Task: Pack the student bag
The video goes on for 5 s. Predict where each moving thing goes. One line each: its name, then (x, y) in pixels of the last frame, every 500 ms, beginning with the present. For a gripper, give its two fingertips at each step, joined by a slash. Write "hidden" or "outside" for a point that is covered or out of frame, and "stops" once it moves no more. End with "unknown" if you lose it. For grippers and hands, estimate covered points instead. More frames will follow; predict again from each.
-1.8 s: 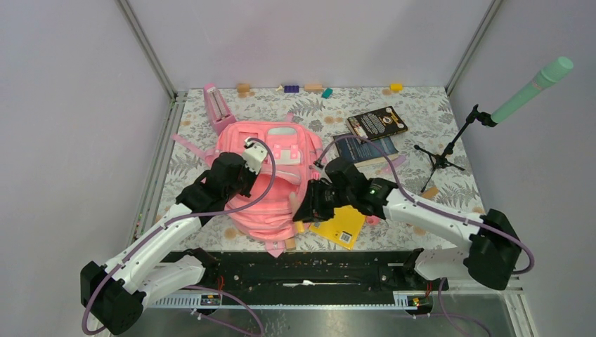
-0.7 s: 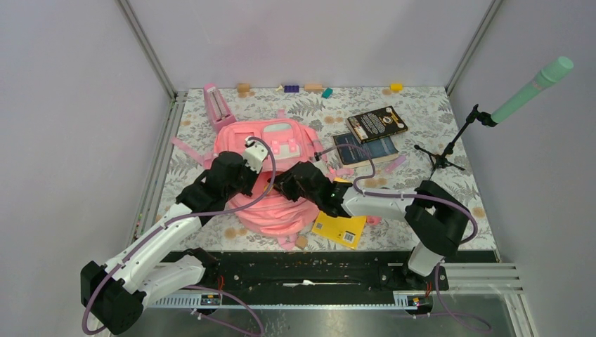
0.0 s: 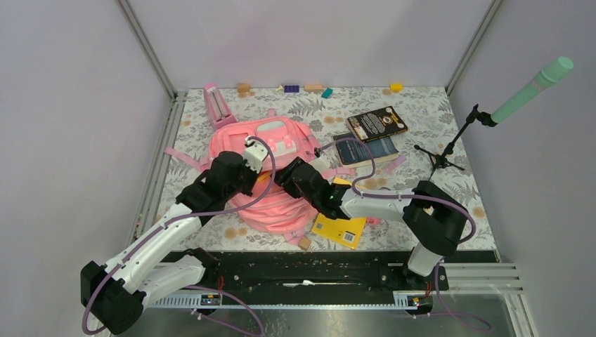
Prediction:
orange highlighter: hidden hidden hidden hidden (406, 214) (404, 213) (402, 212) (401, 211) (396, 209) (365, 208) (312, 201)
robot's right gripper: (272, 174)/(280, 180) (286, 174)/(296, 177) (362, 181)/(377, 186) (403, 201)/(418, 213) (398, 208)/(413, 218) (396, 208)/(409, 216) (397, 209)/(405, 213) (400, 207)/(404, 209) (400, 203)/(403, 206) (365, 206)/(368, 208) (300, 195)/(303, 196)

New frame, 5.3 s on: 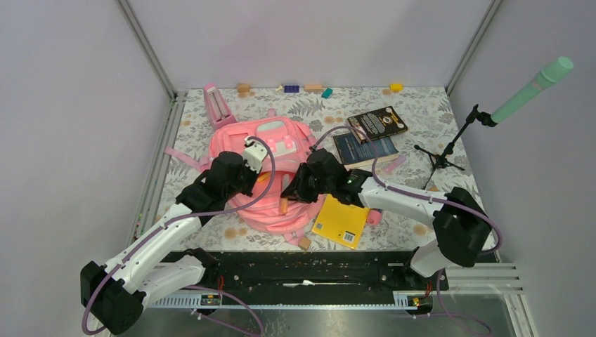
orange highlighter: (284, 195) (280, 190) (275, 186) (270, 182) hidden hidden hidden hidden hidden hidden hidden
robot's right gripper: (282, 196)/(285, 197) (278, 183)/(281, 185) (277, 178)/(279, 181) (270, 175)/(276, 181) (272, 174)/(280, 180) (307, 179)/(317, 182) (365, 174)/(378, 180) (375, 175)/(389, 181) (381, 165)/(393, 173) (381, 166)/(391, 171) (380, 166)/(399, 177)

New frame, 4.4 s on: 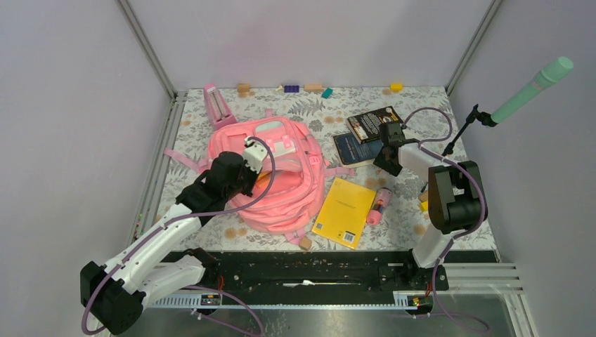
lilac highlighter: hidden hidden (392, 166) (392, 167) (391, 168) (391, 169) (391, 170) (390, 172) (383, 174) (375, 180) (371, 184)
robot's right gripper: (381, 166)/(391, 172) (381, 168)/(396, 176) (382, 169)/(393, 175) (384, 170)/(389, 172) (384, 170)/(388, 172) (383, 168)/(394, 173) (383, 168)/(397, 174) (383, 171)/(396, 175) (381, 174)/(385, 175) (371, 181)/(375, 182) (367, 190)/(375, 192)

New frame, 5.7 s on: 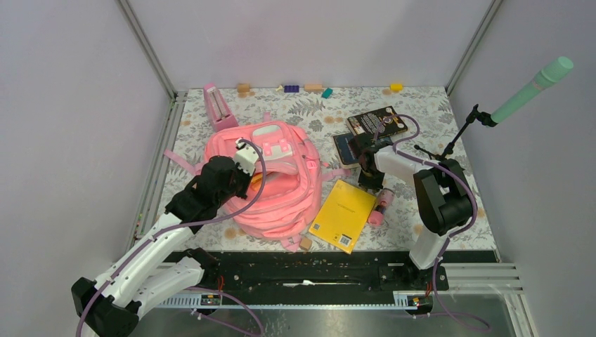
lilac highlighter: (370, 185) (370, 185) (353, 202) (350, 205) (352, 205) (328, 201) (294, 194) (272, 190) hidden hidden hidden
robot's left gripper: (250, 175)/(251, 176) (250, 175)/(251, 176) (250, 175)/(251, 176) (251, 176)/(252, 176) (251, 176)/(252, 176) (251, 176)/(252, 177) (252, 176)/(253, 177) (253, 176)/(254, 176) (253, 175)/(254, 176) (255, 176)/(257, 178) (237, 159)/(261, 167)
robot's right gripper: (369, 190)/(373, 191) (367, 189)/(372, 190) (348, 211)/(357, 211) (344, 207)/(356, 207) (349, 206)/(354, 207) (317, 213)/(321, 214) (276, 204)/(280, 206) (265, 181)/(268, 184) (264, 175)/(277, 182) (279, 173)/(294, 177) (299, 180)/(319, 180)

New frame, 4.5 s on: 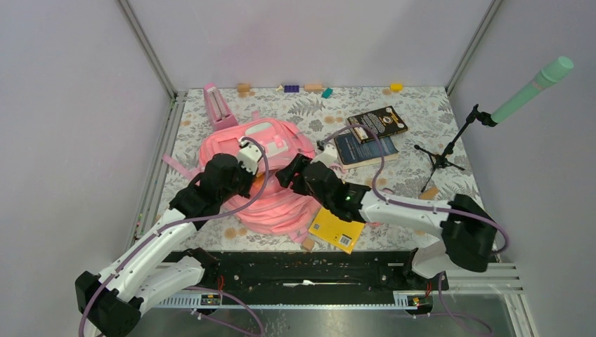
robot's left gripper: (255, 176)/(256, 177) (240, 160)/(263, 169) (215, 160)/(240, 156) (217, 161)/(242, 158) (235, 174)/(258, 177) (253, 191)/(266, 195) (252, 196)/(262, 198) (255, 198)/(259, 199) (258, 199)/(259, 199) (263, 198)/(263, 198) (257, 194)/(264, 195)
robot's right gripper: (277, 173)/(292, 177) (299, 179)/(319, 179) (292, 203)/(312, 201) (295, 214)/(301, 213) (316, 196)/(316, 196) (321, 194)/(321, 194) stops

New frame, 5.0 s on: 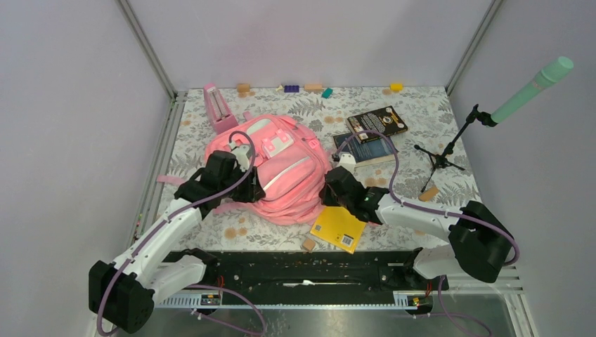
robot's left gripper: (258, 194)/(265, 195) (254, 197)/(266, 196) (256, 202)/(264, 202) (258, 204)/(264, 204) (261, 206)/(262, 206) (269, 207)/(270, 207) (282, 208)/(283, 208) (296, 204)/(297, 204) (308, 191)/(315, 192) (284, 180)/(306, 190) (283, 188)/(300, 201)

